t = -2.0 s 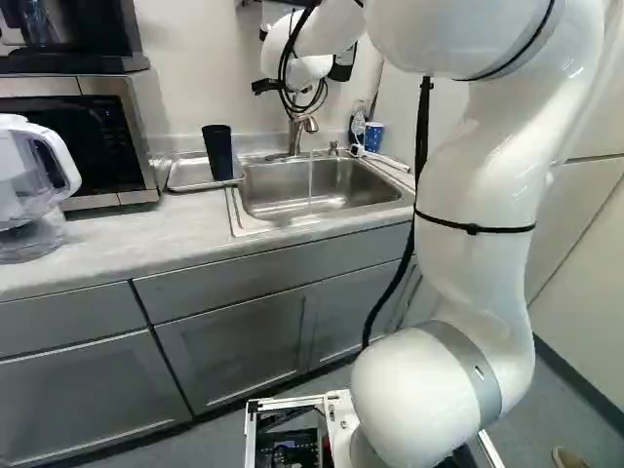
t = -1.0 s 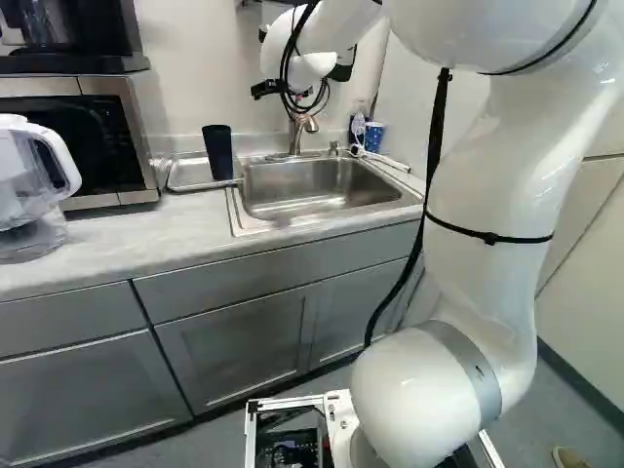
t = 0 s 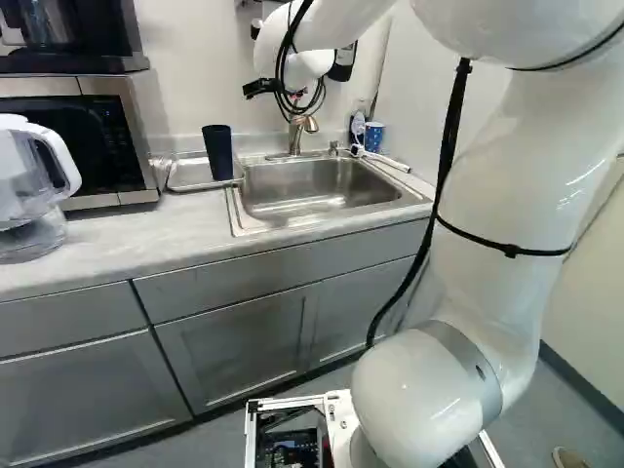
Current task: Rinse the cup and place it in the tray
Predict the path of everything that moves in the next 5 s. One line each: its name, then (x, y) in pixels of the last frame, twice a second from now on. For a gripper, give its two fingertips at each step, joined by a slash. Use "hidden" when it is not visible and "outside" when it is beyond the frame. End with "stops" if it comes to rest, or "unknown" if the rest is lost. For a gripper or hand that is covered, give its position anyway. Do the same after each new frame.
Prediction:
black two-finger gripper: (248, 97)/(295, 103) (249, 109)/(298, 114) (250, 121)/(300, 125) (259, 136)/(312, 137) (278, 148)/(325, 145) (283, 149)/(330, 149) (283, 145)/(330, 146) (280, 121)/(328, 123) (283, 93)/(329, 100) (277, 88)/(322, 95) (271, 84)/(315, 90)

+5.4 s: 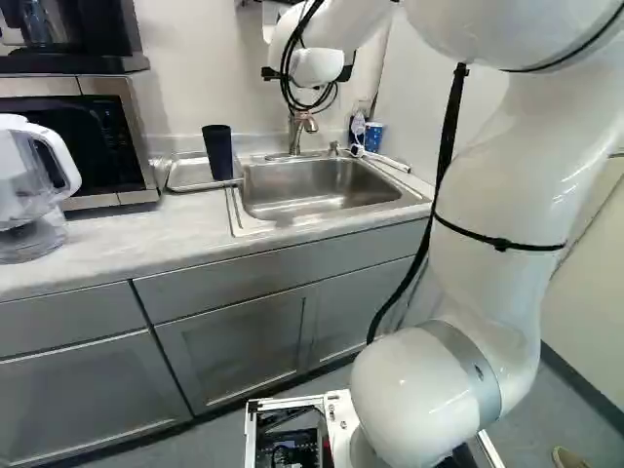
black two-finger gripper: (266, 80)/(310, 86) (260, 85)/(304, 91) (254, 91)/(298, 96) (254, 92)/(298, 97) (254, 93)/(298, 97) (258, 87)/(302, 93) (267, 90)/(312, 96) (279, 97)/(324, 104) (290, 105)/(336, 111) (301, 116)/(347, 123) (308, 135)/(355, 141)

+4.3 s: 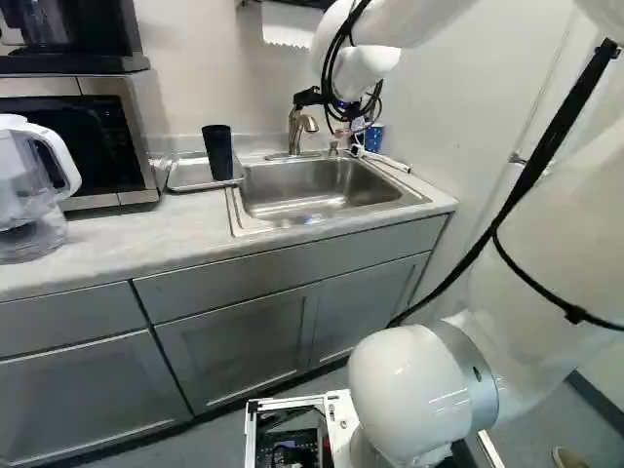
metal faucet handle: (295, 106) (295, 106) (295, 106) (295, 106) (295, 106) (295, 106) (298, 106) (308, 105) (320, 104) (324, 103) (319, 102)
black two-finger gripper: (297, 109)/(343, 116) (305, 127)/(352, 134) (310, 146)/(357, 151) (311, 150)/(358, 157) stops

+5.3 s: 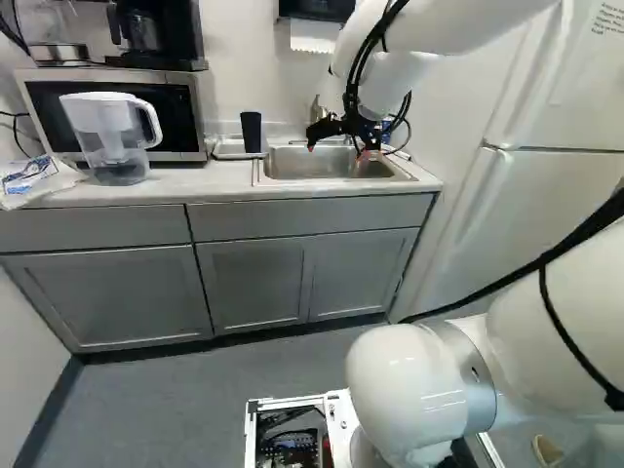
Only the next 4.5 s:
black two-finger gripper: (311, 150)/(358, 157) (311, 151)/(358, 158) (311, 152)/(359, 158) (312, 156)/(359, 163) (315, 166)/(362, 172) (316, 178)/(364, 185) (318, 192)/(366, 199) (317, 204)/(367, 212) (317, 209)/(367, 217) (318, 212)/(368, 220)

